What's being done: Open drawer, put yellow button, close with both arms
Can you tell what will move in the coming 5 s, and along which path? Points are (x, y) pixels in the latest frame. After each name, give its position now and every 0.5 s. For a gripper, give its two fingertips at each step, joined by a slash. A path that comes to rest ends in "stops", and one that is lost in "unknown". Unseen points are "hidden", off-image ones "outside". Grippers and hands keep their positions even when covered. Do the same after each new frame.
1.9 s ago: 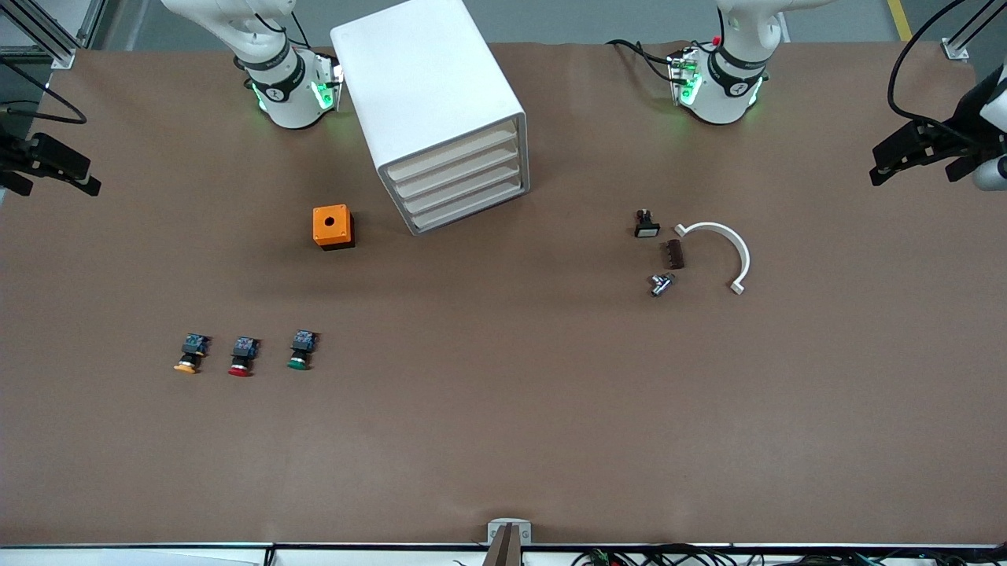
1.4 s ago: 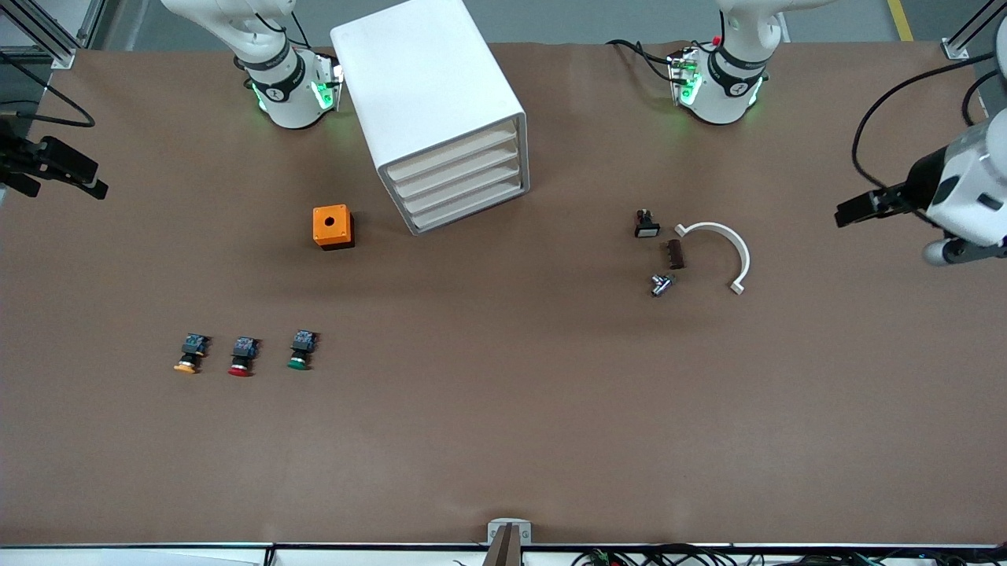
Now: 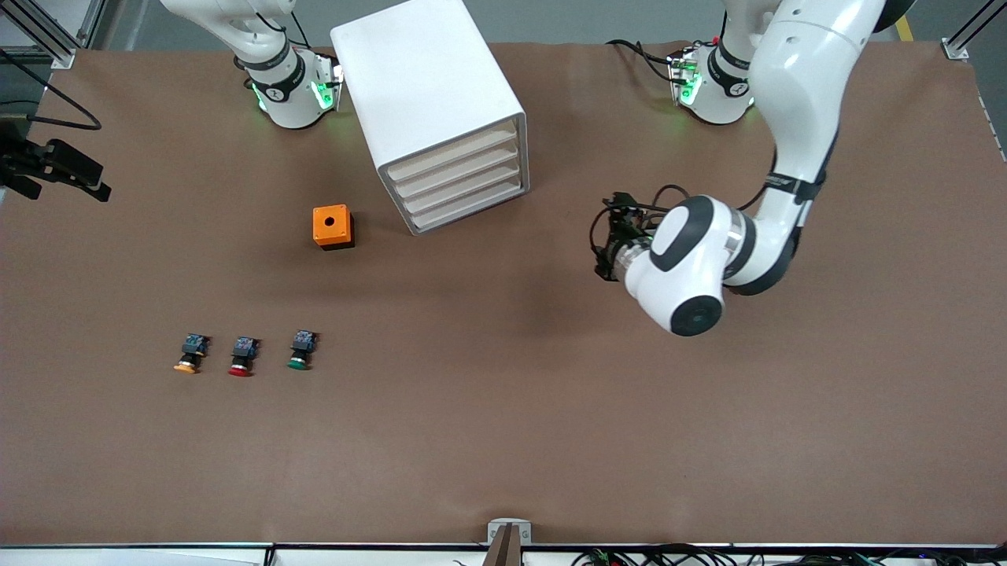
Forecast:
yellow push button: (190, 352) (190, 352) (190, 352) (190, 352) (190, 352) (190, 352) (190, 352) (190, 352) (190, 352) (186, 348) (212, 319)
white cabinet drawer: (434, 96) (434, 96) (434, 96) (434, 96) (437, 105) (451, 145) (459, 167) stops
robot's left gripper: (595, 245)/(605, 202) (531, 209)/(528, 177) (492, 187)/(483, 165) (474, 162)/(466, 143) (467, 150)/(465, 144) (486, 199)/(484, 193) (491, 235)/(485, 215) (539, 291)/(527, 253) (623, 345)/(608, 300) (674, 355)/(662, 302) (687, 345)/(697, 292)
robot's right gripper: (41, 194)/(106, 196) (43, 193)/(107, 195) (39, 192)/(103, 195) (45, 232)/(106, 236) (72, 314)/(124, 321) (108, 349)/(155, 356) (149, 354)/(189, 362) (168, 349)/(206, 356) (179, 342)/(210, 349) (187, 338)/(204, 341) (198, 302)/(215, 310)

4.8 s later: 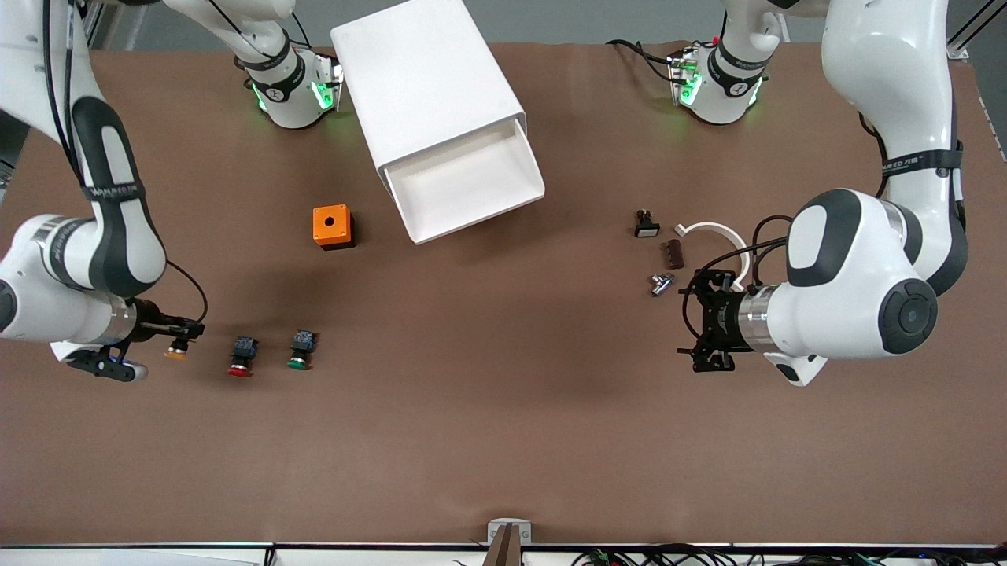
yellow push button: (179, 341) (263, 283) (363, 229) (442, 192) (459, 186) (464, 193) (466, 196) (469, 193) (461, 182) (450, 156) (446, 148)
white cabinet drawer: (459, 168) (459, 168) (459, 168) (459, 168) (459, 168) (459, 168) (459, 168) (459, 168) (452, 148) (438, 106) (434, 96)
robot's left gripper: (682, 349)/(683, 295) (686, 327)/(710, 280) (641, 315)/(674, 277) (622, 305)/(655, 269) (594, 294)/(626, 258) (544, 293)/(578, 262) (513, 273)/(551, 252) (492, 250)/(532, 232) (466, 219)/(507, 202) (450, 192)/(491, 176) (446, 180)/(485, 163)
robot's right gripper: (182, 323)/(200, 328) (249, 262)/(266, 274) (387, 210)/(402, 225) (461, 171)/(473, 186) (472, 170)/(483, 186) (473, 172)/(488, 194) (465, 159)/(493, 194) (367, 177)/(412, 203) (230, 223)/(282, 238) (125, 240)/(178, 245) (86, 240)/(141, 243)

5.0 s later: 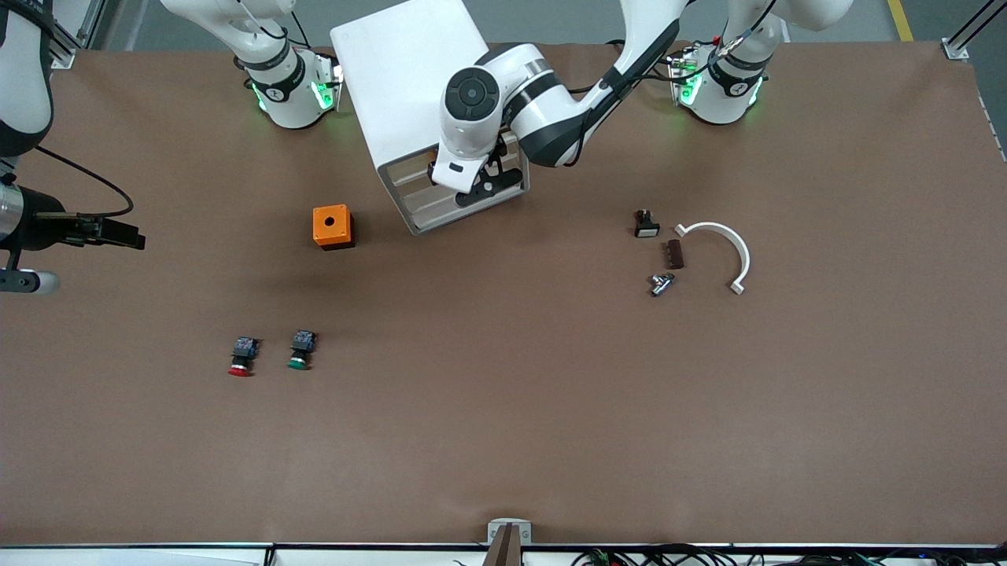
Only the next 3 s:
robot's left gripper: (446, 180)/(485, 163) (493, 223)/(532, 201) (620, 301)/(660, 271) (785, 304)/(835, 278) (856, 231)/(923, 220) (830, 166)/(896, 159) (831, 164)/(897, 161)
robot's right gripper: (85, 240)/(141, 243) (76, 241)/(134, 243) (75, 242)/(133, 244) (37, 222)/(101, 224) (32, 194)/(97, 196) (40, 169)/(103, 171) (40, 170)/(103, 172)

